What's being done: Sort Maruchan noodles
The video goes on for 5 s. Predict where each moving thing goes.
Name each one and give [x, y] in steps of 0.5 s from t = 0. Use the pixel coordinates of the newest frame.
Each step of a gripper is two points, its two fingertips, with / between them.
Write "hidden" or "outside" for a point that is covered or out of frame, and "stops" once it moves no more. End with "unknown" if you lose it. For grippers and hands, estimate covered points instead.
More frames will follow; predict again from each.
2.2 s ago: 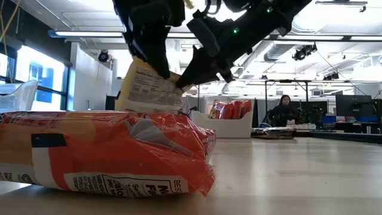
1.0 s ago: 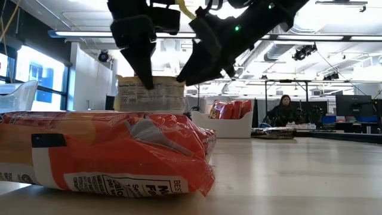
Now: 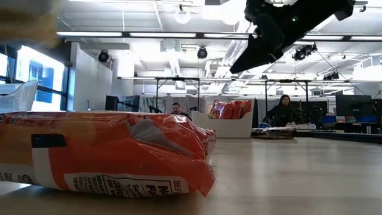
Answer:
yellow noodle packet: [18, 12] hidden hidden hidden [2, 58] [4, 67] [6, 81] [7, 93] hidden hidden hidden
robot's left gripper: outside outside outside outside outside outside [18, 51]/outside [11, 78]/outside outside outside outside
robot's right gripper: [231, 72]/[231, 72] [230, 71]/[230, 71] [230, 72]/[230, 72] [231, 76]/[231, 76] [231, 77]/[231, 77] [223, 95]/[223, 95] stops

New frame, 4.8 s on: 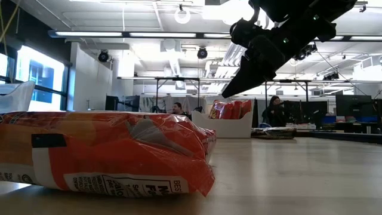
black noodle packet: hidden hidden hidden hidden hidden hidden hidden [98, 99] [98, 96] [96, 92] [94, 86]
robot's left gripper: outside outside outside [81, 69]/[81, 68] [98, 115]/[100, 119] [85, 134]/[84, 143] [93, 131]/[92, 131] [120, 83]/[120, 83] [114, 71]/[114, 71] [113, 66]/[113, 66] [112, 57]/[112, 57]
robot's right gripper: [223, 96]/[223, 96] [223, 96]/[223, 96] [223, 96]/[223, 96] [211, 105]/[211, 105] [212, 108]/[212, 108] [216, 112]/[216, 112] [216, 113]/[216, 113] [183, 111]/[183, 111] [155, 98]/[155, 98] [125, 95]/[122, 91] [110, 98]/[104, 98]

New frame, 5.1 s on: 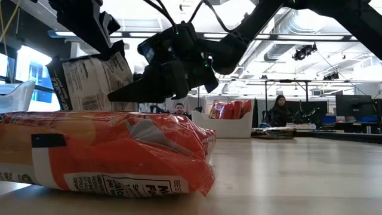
black noodle packet: [93, 85] [98, 84] [191, 66] [339, 25] hidden hidden hidden hidden hidden hidden hidden
robot's left gripper: [112, 57]/[112, 57] [106, 40]/[105, 39] [129, 13]/[128, 10] [135, 22]/[134, 21] [137, 30]/[137, 29] stops
robot's right gripper: [111, 96]/[105, 97] [113, 91]/[111, 92] [177, 74]/[175, 76] [328, 17]/[324, 25] outside outside outside outside outside outside outside

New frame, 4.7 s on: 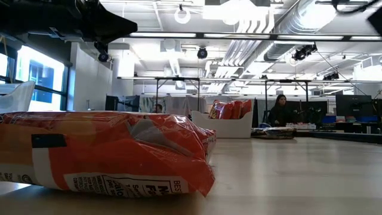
red noodle packet: [98, 153] [98, 153] [98, 153] [98, 153] [98, 153] [98, 153] [97, 149] [119, 143] [138, 136] [156, 129] [156, 115]
robot's left gripper: [137, 27]/[137, 26] [137, 27]/[137, 26] [137, 29]/[137, 28] [141, 33]/[141, 33] [160, 86]/[154, 76] [143, 141]/[129, 122] [137, 143]/[130, 135] [142, 118]/[142, 118] [155, 86]/[155, 86] [156, 92]/[156, 92] [157, 95]/[157, 95]
robot's right gripper: outside outside outside [299, 66]/[299, 66] [261, 60]/[261, 60] [263, 64]/[263, 64] [263, 65]/[263, 65] [259, 72]/[259, 75] [234, 70]/[234, 102] [193, 88]/[191, 123] [173, 89]/[173, 116]

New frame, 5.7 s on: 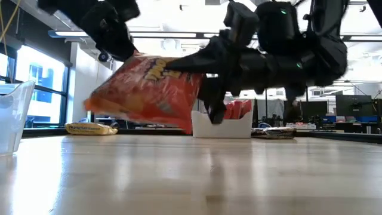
red noodle packet: [150, 93] [192, 82] [217, 82] [216, 95] [215, 108] [215, 116] [214, 117] [213, 118] [209, 118] stops
robot's left gripper: [149, 69]/[148, 68] [138, 39]/[138, 37] [137, 39]/[136, 37] [137, 39]/[136, 37] [137, 39]/[136, 37] [137, 39]/[136, 37] [137, 39]/[136, 37] [137, 39]/[136, 37] [136, 42]/[136, 41] [134, 56]/[134, 55] [114, 92]/[115, 92]
robot's right gripper: [170, 71]/[169, 84] [194, 62]/[198, 69] [211, 77]/[216, 80] [207, 101]/[212, 103] [207, 102]/[211, 104] [204, 104]/[214, 108] [219, 88]/[226, 89] [209, 106]/[209, 106] [203, 83]/[203, 83] [174, 89]/[174, 89] [203, 65]/[203, 65]

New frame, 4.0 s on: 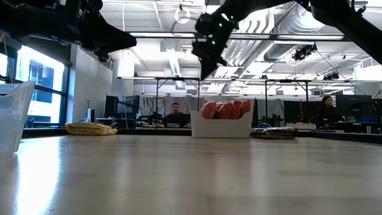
yellow noodle packet: [90, 129] [90, 129] [90, 129] [90, 129] [90, 129] [89, 129] [89, 129] [89, 128] [88, 127] [96, 129] [121, 128]
robot's left gripper: [136, 42]/[136, 41] [134, 56]/[134, 55] [114, 92]/[115, 92] [106, 113]/[109, 117] [99, 127]/[98, 134] [95, 130]/[95, 132] [102, 118]/[101, 119] [103, 122]/[101, 129] [95, 130]/[94, 133] [100, 131]/[100, 131] [113, 118]/[113, 118]
robot's right gripper: [203, 83]/[203, 83] [174, 89]/[174, 89] [203, 65]/[203, 65] [214, 61]/[214, 61] stops

